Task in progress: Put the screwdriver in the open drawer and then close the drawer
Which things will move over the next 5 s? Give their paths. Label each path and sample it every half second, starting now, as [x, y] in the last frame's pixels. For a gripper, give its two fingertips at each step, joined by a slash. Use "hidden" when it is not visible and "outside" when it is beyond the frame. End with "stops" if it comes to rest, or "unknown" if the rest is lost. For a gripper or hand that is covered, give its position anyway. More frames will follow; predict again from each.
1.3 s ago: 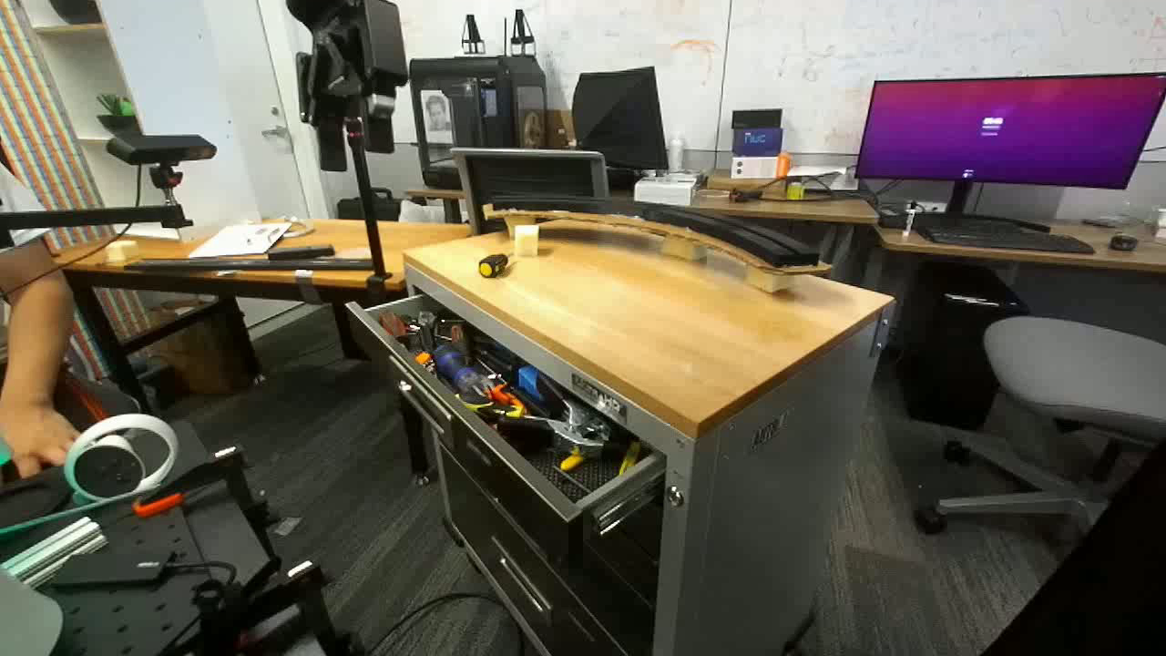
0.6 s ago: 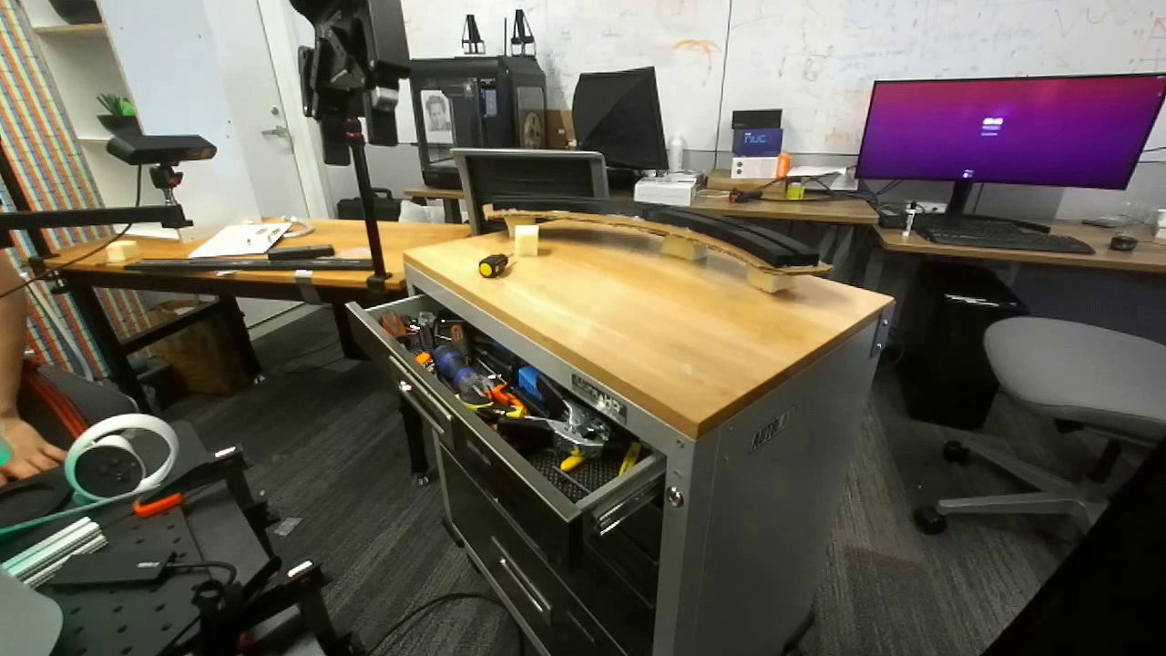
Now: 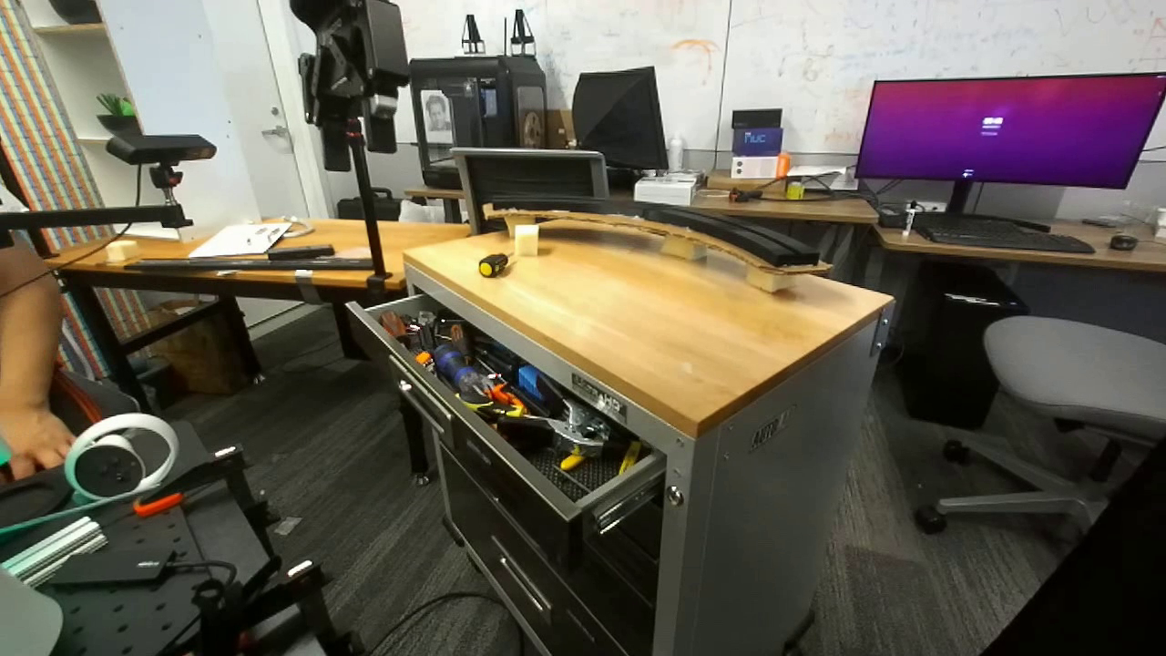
black and yellow screwdriver: [494, 264] [494, 264] [494, 264] [494, 264] [495, 265] [495, 267] [459, 271] [451, 308] [450, 333] stops
gripper: [384, 152]/[343, 172] [417, 230]/[379, 237] [456, 277]/[421, 276] [490, 273]/[456, 272] [511, 262]/[478, 262] [510, 269]/[495, 268] [477, 275]/[458, 274] [453, 277]/[418, 275] [449, 309]/[402, 308] [416, 360]/[385, 352] [416, 413]/[412, 403]

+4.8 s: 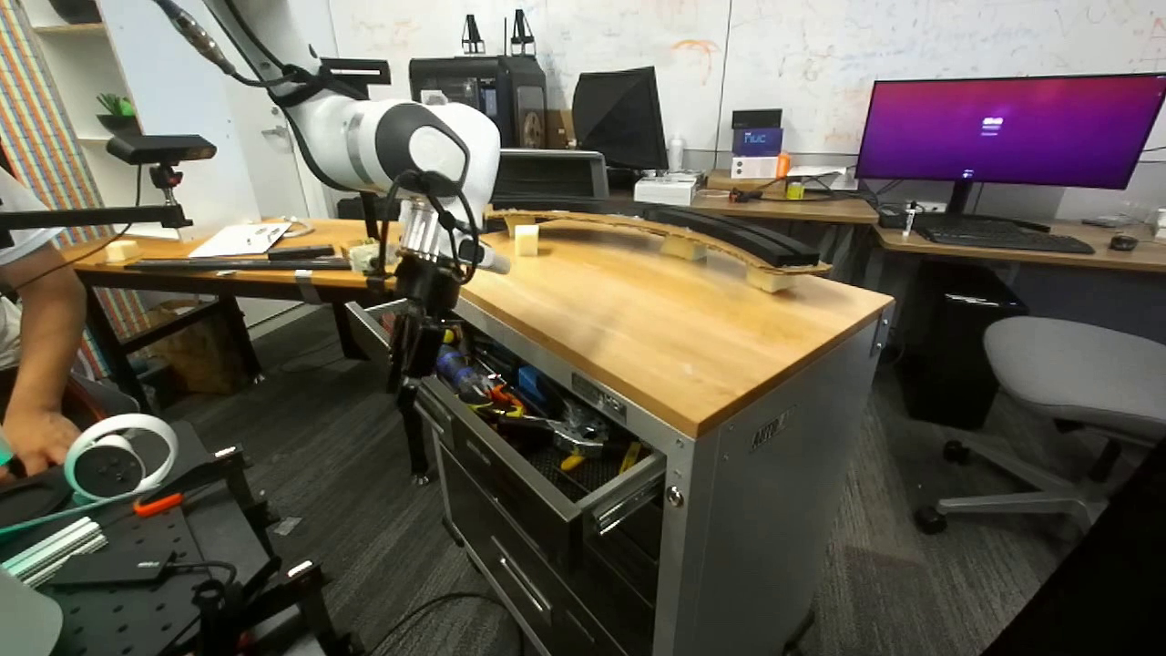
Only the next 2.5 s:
black metal tool drawer: [501, 405] [510, 400] [520, 393] [526, 389] stops
gripper: [406, 406]/[395, 394] [440, 397]/[440, 394] [475, 396]/[475, 396] [487, 396]/[487, 396] [482, 375]/[482, 374] [488, 352]/[487, 352]

